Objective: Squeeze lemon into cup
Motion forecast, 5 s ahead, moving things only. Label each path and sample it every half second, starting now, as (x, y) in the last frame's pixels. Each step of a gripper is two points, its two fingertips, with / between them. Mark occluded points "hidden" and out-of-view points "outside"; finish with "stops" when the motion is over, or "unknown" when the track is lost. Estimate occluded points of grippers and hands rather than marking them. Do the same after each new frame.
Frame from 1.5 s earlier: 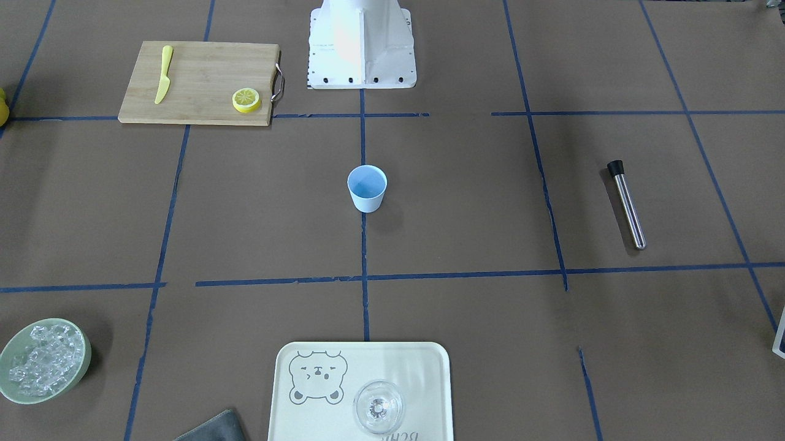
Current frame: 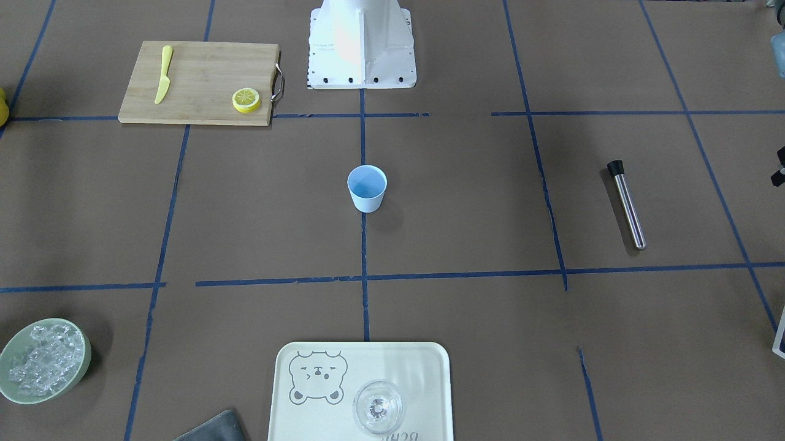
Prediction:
robot's left gripper: outside/(779, 183) outside/(750, 192) (779, 214)/(726, 201) (777, 215)/(724, 203) (777, 219)/(724, 207) stops
robot's right gripper: outside (62, 148)/(13, 153) (161, 137)/(118, 140) (237, 113)/(197, 115) (259, 107)/(221, 108) (260, 109)/(222, 110) (263, 103)/(226, 105) stops

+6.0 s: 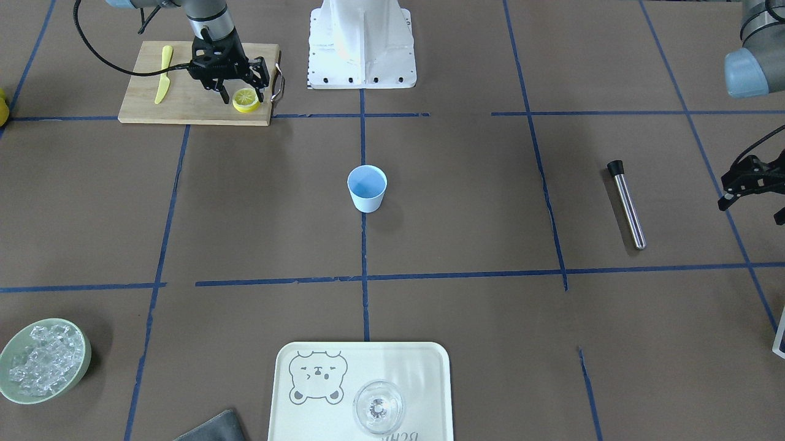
yellow lemon slice: (247, 98) (247, 98) (246, 97) (245, 95) (243, 93) (241, 88) (245, 86) (288, 110) (331, 135) (351, 153) (368, 170)
robot's right gripper: (259, 100)/(228, 101) (260, 99)/(228, 101) (261, 100)/(233, 101) (258, 102)/(235, 103) (254, 102)/(236, 103) (252, 98)/(233, 98) (256, 93)/(236, 94) (290, 104)/(269, 104) (343, 142)/(320, 141) (383, 183)/(360, 181) (388, 185)/(365, 183)

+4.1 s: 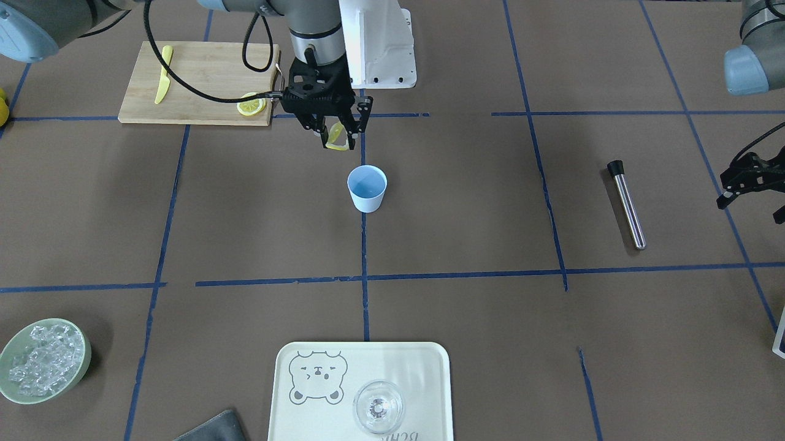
yellow lemon slice: (336, 137) (353, 155) (370, 172) (369, 176) (366, 182) (366, 192) stops
robot's left gripper: (774, 220)/(721, 206) (774, 220)/(721, 206) (774, 220)/(721, 206) (774, 220)/(721, 206) (774, 220)/(721, 206) (774, 221)/(721, 207) (717, 218)/(672, 211) (678, 213)/(637, 209) (658, 210)/(618, 205) (653, 212)/(613, 207) (648, 216)/(609, 213)
robot's right gripper: (349, 147)/(326, 146) (385, 186)/(362, 184) (388, 184)/(365, 182) (380, 179)/(358, 176) (381, 180)/(348, 176) (376, 175)/(331, 170) (307, 177)/(258, 177) (216, 200)/(159, 205) (109, 212)/(44, 223) (90, 211)/(24, 223) (88, 210)/(21, 222)

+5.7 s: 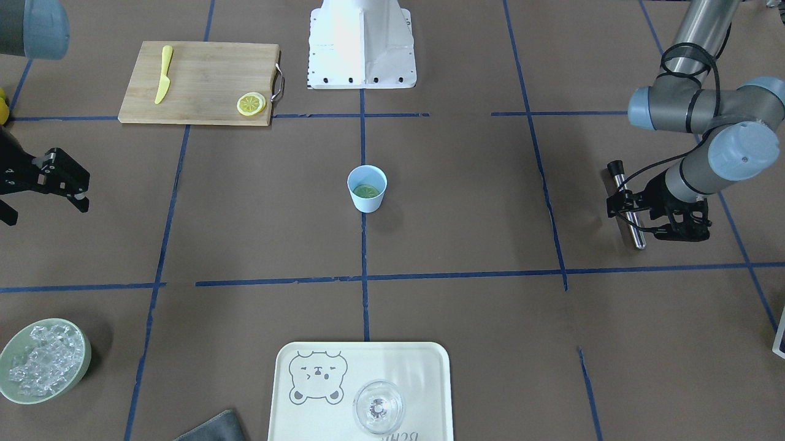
steel muddler with black tip: (627, 205) (628, 205) (629, 206) (632, 220) (636, 238) (623, 244) (558, 210) (493, 176) (455, 162) (426, 156) (398, 149)
robot's left gripper: (649, 216)/(610, 214) (644, 216)/(614, 215) (634, 217)/(622, 216) (656, 230)/(642, 229) (688, 248)/(670, 248) (629, 255)/(609, 252) (552, 217)/(534, 212) (498, 183)/(481, 177) (450, 157)/(433, 151) (417, 141)/(401, 134) (397, 151)/(381, 145)
robot's right gripper: (84, 208)/(18, 220) (84, 208)/(18, 220) (82, 208)/(15, 220) (55, 200)/outside outside outside outside outside outside outside outside

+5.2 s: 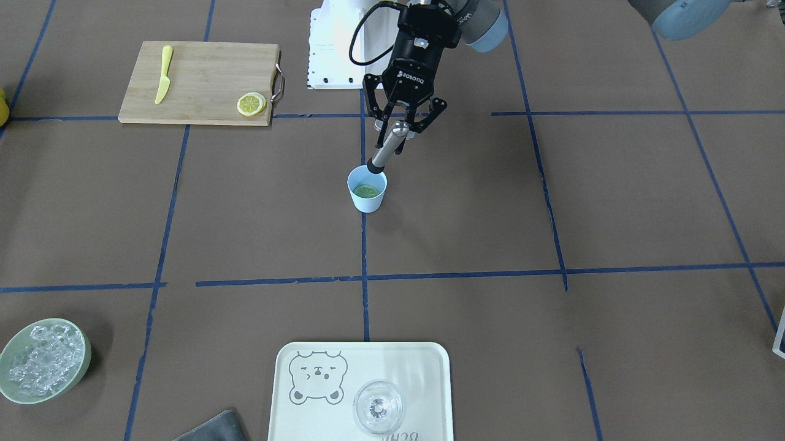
steel muddler with black tip: (388, 147) (384, 150) (381, 153) (377, 157) (375, 165) (373, 165) (368, 153) (361, 135) (396, 149) (431, 163) (475, 169)
robot's left gripper: (395, 153)/(379, 148) (395, 155)/(379, 151) (388, 157)/(373, 153) (383, 163)/(368, 159) (381, 170)/(367, 167) (379, 171)/(365, 168) (375, 166)/(360, 162) (367, 138)/(351, 134) (372, 130)/(355, 123) (419, 163)/(402, 155) (477, 185)/(461, 178)

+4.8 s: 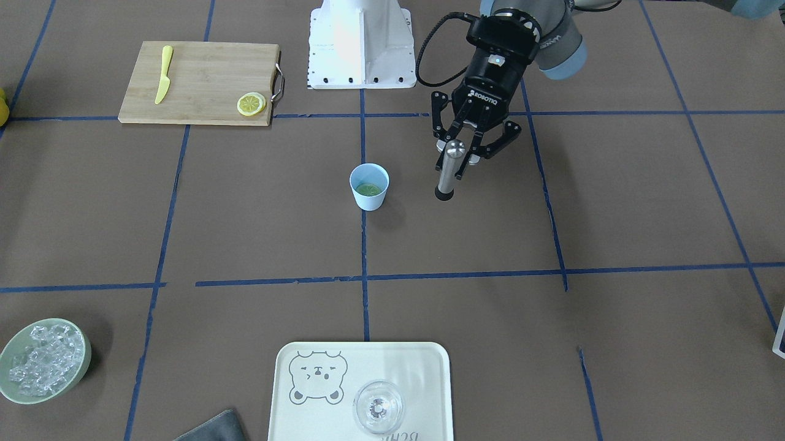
steel muddler with black tip: (449, 170) (502, 167) (555, 164) (599, 163) (607, 171) (609, 179) (608, 186) (604, 190) (602, 193) stops
robot's left gripper: (453, 177)/(436, 169) (505, 185)/(489, 178) (577, 177)/(562, 170) (607, 172)/(593, 167) (612, 177)/(599, 175) (622, 187)/(609, 187) (614, 198)/(602, 199) (612, 202)/(600, 203) (614, 203)/(597, 204) (627, 201)/(584, 204) (658, 211)/(611, 211)

